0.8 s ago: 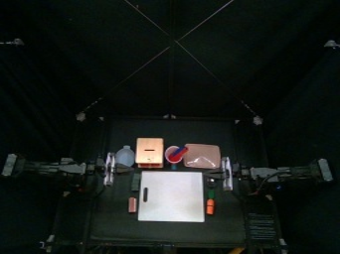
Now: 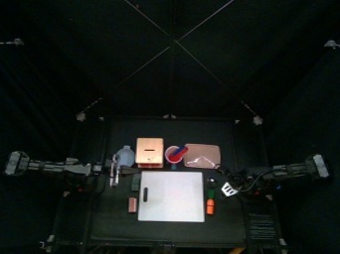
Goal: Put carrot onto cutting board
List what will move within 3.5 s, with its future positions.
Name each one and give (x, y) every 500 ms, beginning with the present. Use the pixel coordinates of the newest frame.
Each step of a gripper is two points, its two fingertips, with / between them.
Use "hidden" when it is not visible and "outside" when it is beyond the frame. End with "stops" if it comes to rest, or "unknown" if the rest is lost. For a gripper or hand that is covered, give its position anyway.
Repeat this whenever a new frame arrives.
orange toy carrot: (210, 203) (210, 203) (210, 203) (208, 202) (195, 200) (176, 195) (175, 195) (173, 196)
robot's left gripper: (136, 172)/(136, 172) (137, 167)/(137, 167) stops
robot's right gripper: (222, 196)/(222, 196) (211, 194)/(221, 193) (207, 196)/(218, 197) (205, 206)/(214, 206) (183, 194)/(191, 194) (170, 196)/(179, 196) (170, 191)/(180, 190) (185, 177)/(193, 172)

